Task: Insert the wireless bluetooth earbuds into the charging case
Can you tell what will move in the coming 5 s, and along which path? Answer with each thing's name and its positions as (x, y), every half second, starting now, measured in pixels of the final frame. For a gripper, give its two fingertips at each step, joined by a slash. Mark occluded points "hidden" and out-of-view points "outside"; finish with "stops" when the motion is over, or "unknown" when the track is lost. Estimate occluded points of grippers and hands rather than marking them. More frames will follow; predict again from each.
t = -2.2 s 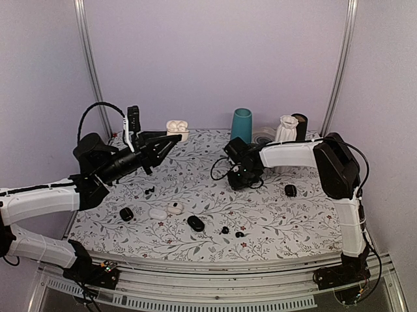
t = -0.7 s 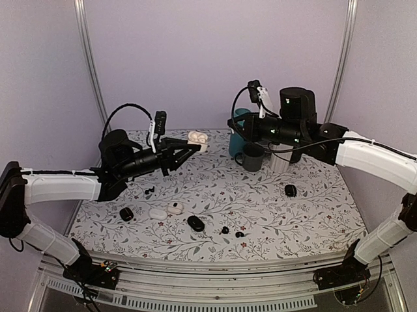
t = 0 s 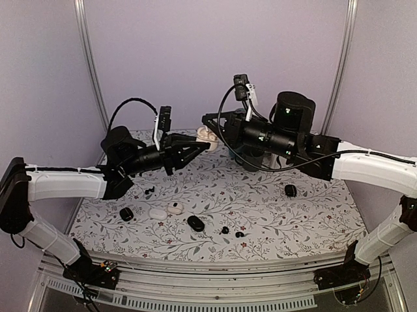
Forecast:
white charging case: (207, 138) (207, 136) (206, 135) (205, 133) (204, 131) (203, 130) (202, 130) (201, 130) stops
white earbud: (207, 128) (203, 130) (202, 131) (200, 129) stops
robot's left gripper: (205, 142)/(206, 145) (208, 140)/(208, 144) (208, 139)/(208, 143) (207, 136)/(207, 140) (206, 134)/(207, 138) (205, 133)/(206, 138) (204, 133)/(205, 137) (204, 134)/(206, 138) (202, 133)/(203, 137) (202, 136)/(204, 140) (199, 133)/(201, 136)
robot's right gripper: (204, 119)/(206, 118) (199, 122)/(201, 121) (197, 122)/(199, 121) (197, 119)/(200, 118) (197, 116)/(199, 116) (197, 115)/(200, 114) (198, 114)/(201, 113) (196, 116)/(199, 115) (196, 117)/(198, 116) (198, 121)/(200, 120) (201, 120)/(203, 119)

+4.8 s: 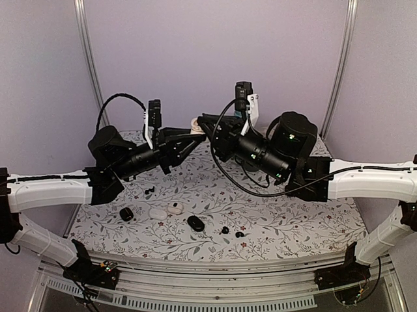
white charging case: (198, 129) (198, 129) (192, 117) (184, 128) (176, 136) (172, 141) (168, 145) (169, 146) (172, 147) (185, 151) (192, 152)
white earbud: (199, 127) (200, 132) (206, 166) (228, 284) hidden hidden hidden hidden hidden hidden hidden
robot's left gripper: (199, 132)/(201, 136) (199, 134)/(201, 137) (189, 120)/(191, 124) (185, 126)/(188, 129) (172, 141)/(175, 143) (165, 142)/(168, 144) (165, 149)/(168, 151) (164, 150)/(167, 151) (165, 148)/(168, 150) (185, 159)/(188, 161) (191, 157)/(194, 159)
robot's right gripper: (200, 120)/(203, 119) (202, 122)/(205, 121) (202, 142)/(204, 141) (217, 151)/(221, 150) (227, 260)/(239, 250) outside/(246, 303) outside/(247, 305) outside/(242, 309) (243, 293)/(244, 292) (246, 230)/(247, 230) (240, 211)/(244, 212)

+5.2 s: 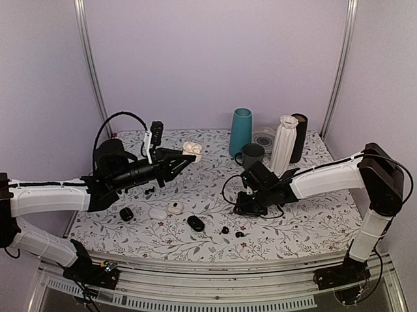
white charging case: (192, 151) (186, 152) (181, 151) (178, 146) stops
robot's left gripper: (190, 155)/(192, 158) (182, 156)/(184, 159) (178, 157)/(180, 159) (174, 149)/(177, 152) stops
robot's right gripper: (235, 210)/(242, 211) (242, 201)/(251, 203) (240, 202)/(247, 204) (236, 204)/(243, 207) (235, 194)/(242, 197) (238, 192)/(247, 194) (233, 186)/(246, 185) (232, 194)/(244, 193) (236, 197)/(245, 196) (238, 193)/(246, 192) (236, 198)/(244, 197)

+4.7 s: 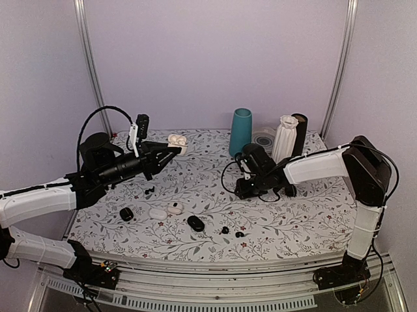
white charging case: (177, 144) (178, 144) (178, 142) (178, 142) (182, 145) (192, 154) (203, 166) (209, 182) (216, 190) (219, 194) (221, 198)
robot's left gripper: (174, 147)/(177, 150) (174, 147)/(177, 149) (175, 145)/(177, 148) (175, 145)/(177, 148) (179, 148)/(181, 151) (189, 155)/(192, 159) (202, 169)/(205, 174) (206, 185)/(209, 191) (214, 192)/(217, 199) (219, 197)/(221, 203) (219, 199)/(221, 205)
robot's right gripper: (236, 193)/(244, 192) (236, 196)/(244, 196) (239, 195)/(245, 195) (239, 196)/(244, 195) (242, 200)/(245, 200) (240, 194)/(242, 193) (233, 192)/(235, 192) (230, 193)/(231, 194) (227, 195)/(228, 196) (226, 195)/(226, 197) (225, 201)/(226, 203)

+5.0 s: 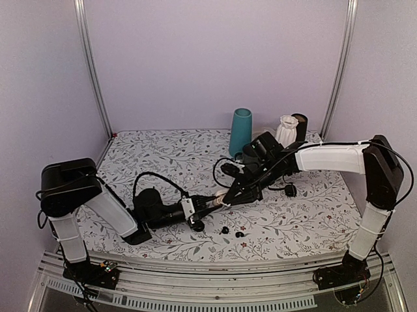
white earbud: (225, 203) (224, 205) (223, 204) (224, 205) (224, 205) (224, 205) (224, 205) (224, 203) (224, 195) (225, 190) (225, 188)
robot's left gripper: (219, 199)/(221, 206) (219, 202)/(221, 208) (218, 204)/(220, 210) (220, 204)/(222, 210) (220, 203)/(222, 209) (220, 203)/(222, 209) (219, 203)/(221, 208) (219, 203)/(222, 209) (221, 199)/(223, 204) (223, 197)/(226, 201) (224, 194)/(227, 198)
robot's right gripper: (225, 202)/(226, 204) (224, 203)/(225, 205) (224, 202)/(225, 204) (225, 203)/(226, 205) (225, 203)/(226, 206) (224, 202)/(226, 206) (223, 203)/(226, 207) (222, 199)/(226, 205) (223, 191)/(227, 198) (224, 183)/(228, 189) (223, 182)/(228, 187)

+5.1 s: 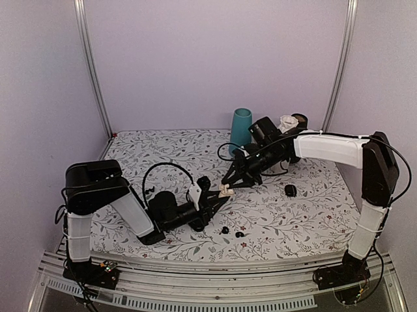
robot's left gripper: (224, 194)/(227, 198) (224, 194)/(227, 198) (224, 195)/(227, 199) (224, 196)/(227, 200) (224, 194)/(227, 198) (224, 194)/(227, 198) (223, 192)/(226, 196) (223, 189)/(226, 193) (223, 188)/(226, 191) (222, 186)/(226, 190) (222, 182)/(226, 186)
robot's right gripper: (223, 183)/(228, 187) (221, 185)/(227, 187) (223, 188)/(229, 189) (225, 188)/(228, 188) (224, 185)/(227, 186) (222, 180)/(225, 180) stops

